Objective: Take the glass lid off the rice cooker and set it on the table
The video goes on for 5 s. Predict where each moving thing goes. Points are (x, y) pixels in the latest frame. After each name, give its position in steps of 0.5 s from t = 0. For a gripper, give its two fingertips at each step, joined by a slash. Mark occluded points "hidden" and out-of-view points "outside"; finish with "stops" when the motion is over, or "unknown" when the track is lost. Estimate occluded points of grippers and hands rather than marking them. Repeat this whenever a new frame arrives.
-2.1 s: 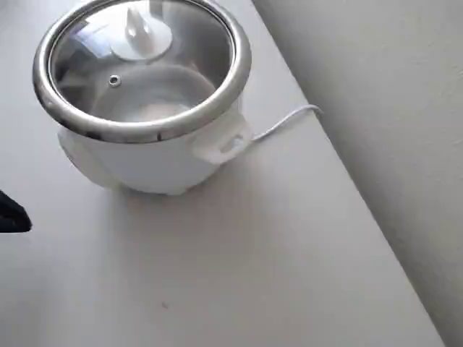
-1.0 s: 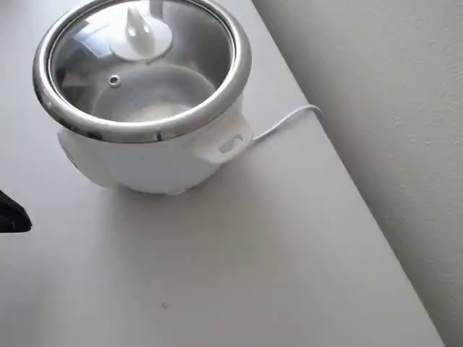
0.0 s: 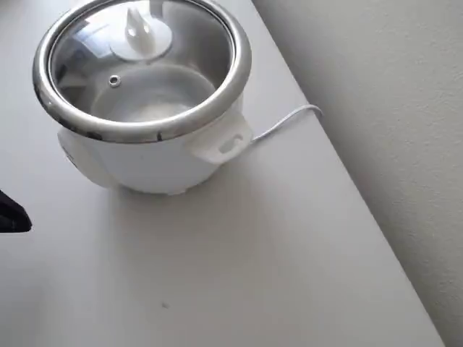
glass lid with white knob: (142, 59) (142, 59) (142, 59) (142, 59) (142, 59) (142, 59) (142, 59) (144, 58) (146, 57) (130, 104) (101, 184)
black robot gripper: (30, 223)/(29, 229) (23, 210)/(19, 226) (16, 198)/(10, 222) (22, 163)/(13, 197) (79, 42)/(69, 83) (108, 14)/(105, 47) (130, 9)/(136, 30) (146, 8)/(151, 22) (157, 10)/(156, 19) (140, 62)/(137, 68) (105, 147)/(101, 154)

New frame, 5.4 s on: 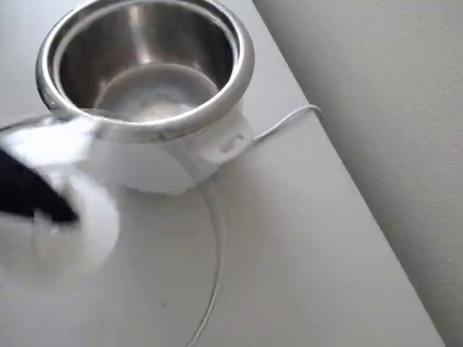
glass lid with white knob: (78, 247) (110, 269) (141, 291) (154, 299) stops
black robot gripper: (77, 216)/(72, 222) (112, 244)/(104, 249) (147, 273)/(136, 276) (170, 283)/(147, 287) (185, 280)/(145, 287) (161, 248)/(113, 258) (125, 229)/(84, 239) (83, 218)/(58, 227) (40, 207)/(31, 215) (26, 207)/(25, 214) (33, 214)/(31, 220)

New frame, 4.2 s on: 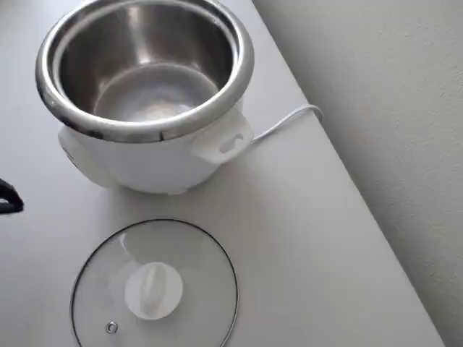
black robot gripper: (22, 203)/(21, 210) (29, 210)/(27, 216) (35, 217)/(33, 223) stops

